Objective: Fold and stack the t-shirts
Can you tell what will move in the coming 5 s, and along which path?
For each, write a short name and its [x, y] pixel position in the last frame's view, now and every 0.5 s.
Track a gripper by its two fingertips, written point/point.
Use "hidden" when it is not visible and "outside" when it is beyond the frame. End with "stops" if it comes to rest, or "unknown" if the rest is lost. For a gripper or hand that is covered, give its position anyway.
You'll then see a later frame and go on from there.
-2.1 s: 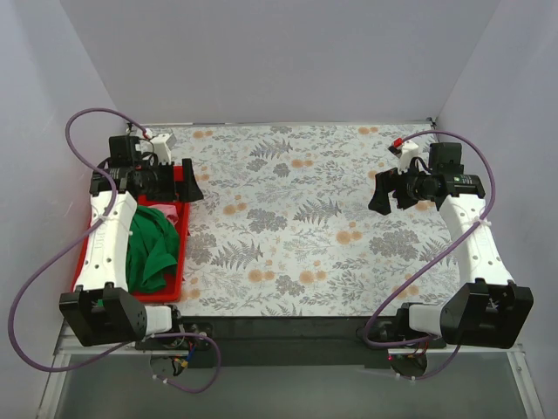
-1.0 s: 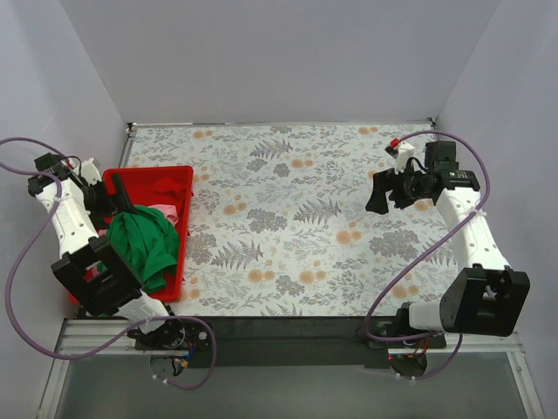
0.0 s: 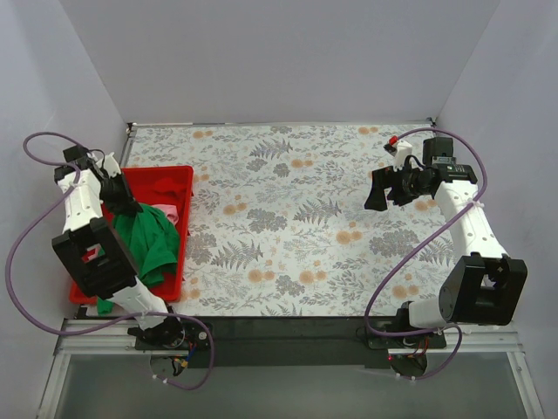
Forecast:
green t-shirt: [139, 249] [143, 205] [223, 135] [287, 241] [289, 244] [289, 244] [286, 237] [287, 231] [289, 229] stops
robot's left gripper: [141, 211]/[142, 210] [139, 155]/[141, 154] [208, 92]/[210, 92] [241, 163]/[253, 162] [256, 249]/[268, 264] [242, 256]/[256, 270] [236, 243]/[237, 244] [223, 225]/[225, 226] [233, 192]/[243, 197] [225, 210]/[239, 215] [213, 214]/[231, 218]
robot's right gripper: [365, 205]/[387, 198] [366, 205]/[387, 196] [366, 204]/[388, 196] [370, 203]/[392, 194] [341, 235]/[352, 226] [327, 253]/[334, 246] [337, 251]/[337, 251] [360, 249]/[360, 249] [342, 247]/[344, 244] [328, 208]/[336, 199] [324, 205]/[330, 200]

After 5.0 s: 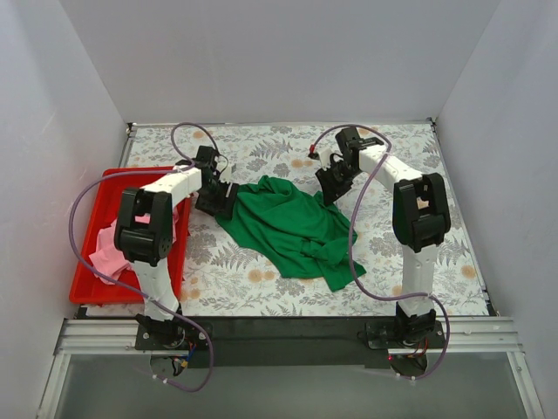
green t-shirt: [291, 229] [291, 228] [296, 227] [298, 230] [299, 229] [304, 234] [307, 243] [307, 243] [307, 243] [314, 246] [315, 249]
robot's left gripper: [213, 214]/[231, 217] [225, 197]/[227, 197] [225, 208]/[227, 208] [223, 207]/[225, 208] [224, 203]/[226, 203] [234, 202]/[236, 203] [230, 215]/[231, 215] [230, 213]/[231, 213] [229, 211]/[231, 211] [236, 194]/[237, 195] [209, 250]/[219, 268]
robot's right gripper: [325, 204]/[329, 201] [366, 204]/[366, 204] [370, 234]/[378, 219] [313, 192]/[324, 185] [313, 194]/[313, 194] [331, 201]/[331, 201] [336, 221]/[343, 210] [350, 230]/[354, 219] [349, 223]/[349, 223] [393, 190]/[393, 190] [402, 241]/[402, 241]

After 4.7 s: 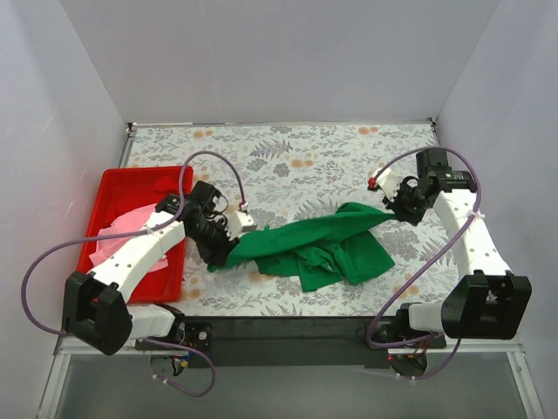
green t-shirt: [318, 247] [313, 250] [308, 253] [308, 253] [306, 248] [305, 248] [304, 249] [304, 249] [304, 249] [310, 211] [317, 157]
robot's left gripper: [222, 260]/[224, 265] [211, 233]/[222, 241] [222, 243]/[231, 245] [230, 247]/[233, 247] [229, 208]/[230, 208] [228, 208]/[229, 208] [225, 208]/[236, 211] [226, 217]/[238, 219] [233, 219]/[234, 219] [223, 145]/[224, 145] [206, 65]/[207, 65]
robot's right gripper: [399, 219]/[399, 219] [402, 241]/[402, 241] [402, 242]/[402, 242] [403, 242]/[403, 242] [402, 239]/[402, 239] [398, 233]/[398, 233] [391, 230]/[391, 230] [391, 230]/[391, 230] [390, 230]/[390, 230] [401, 175]/[401, 175] [440, 94]/[440, 94]

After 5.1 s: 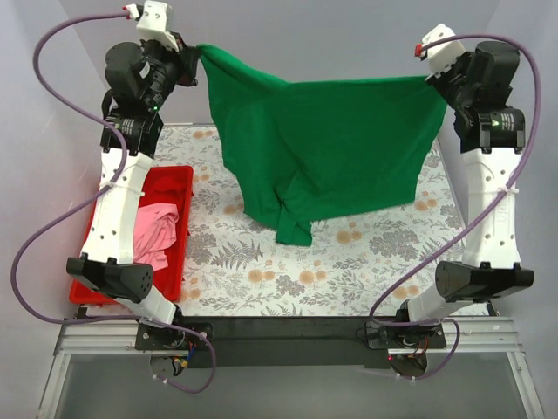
green t-shirt: [319, 142] [327, 102] [329, 202] [326, 254] [322, 247] [319, 223] [320, 211] [321, 218] [323, 226] [324, 231] [324, 233]
robot's left gripper: [196, 47]/[198, 48] [109, 45]/[112, 46] [86, 76]/[90, 77] [194, 152]/[196, 153] [222, 151]/[223, 151] [235, 129]/[236, 129] [239, 136]/[240, 136] [240, 147]/[241, 147] [241, 170]/[242, 170] [238, 199]/[240, 199] [243, 218]/[244, 218]
robot's right gripper: [460, 75]/[460, 75] outside outside [436, 163]/[436, 163] [406, 168]/[406, 168] [405, 144]/[405, 144] [406, 139]/[406, 139] [397, 151]/[397, 151] [412, 153]/[412, 153] [409, 171]/[409, 171] [410, 171]/[410, 171]

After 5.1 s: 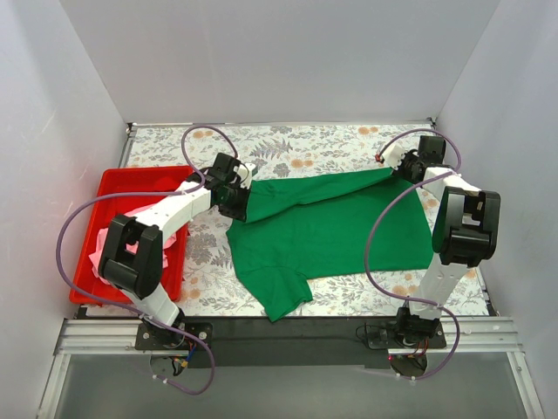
robot's left gripper: [244, 219]/[245, 219] [246, 224]/[248, 224] [249, 227]/[254, 229] [228, 180]/[235, 179] [229, 182]/[233, 181] [230, 183]/[235, 183] [226, 178]/[228, 178] [224, 175]/[230, 176] [238, 192]/[244, 192] [245, 217]/[252, 217] [250, 221]/[257, 222]
robot's right gripper: [411, 171]/[411, 171] [410, 180]/[410, 180] [411, 184]/[414, 177] [407, 162]/[414, 151] [393, 175]/[397, 171] [393, 173]/[396, 170] [394, 173]/[398, 170] [388, 173]/[396, 167] [330, 155]/[335, 149] [281, 192]/[284, 188] [276, 194]/[280, 188]

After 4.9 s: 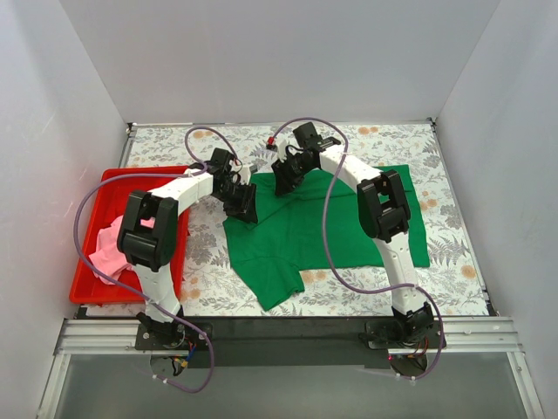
green t-shirt: [320, 226] [320, 226] [320, 226] [320, 226] [320, 226] [320, 226] [320, 227] [320, 227] [320, 227] [319, 227] [315, 209]
robot's left gripper: [250, 221]/[257, 222] [248, 221]/[256, 222] [243, 225]/[252, 226] [247, 226]/[250, 226] [252, 222]/[253, 222] [256, 225]/[257, 225] [256, 231]/[258, 231] [256, 232]/[260, 233] [245, 190]/[249, 190] [238, 190]/[241, 190] [235, 168]/[239, 168]
robot's right gripper: [276, 194]/[280, 189] [274, 195]/[277, 191] [275, 194]/[275, 194] [275, 196]/[275, 196] [275, 191]/[275, 191] [280, 196]/[280, 196] [282, 201]/[282, 201] [291, 215]/[291, 213] [321, 197]/[322, 194] [370, 185]/[373, 184] [368, 176]/[375, 171]

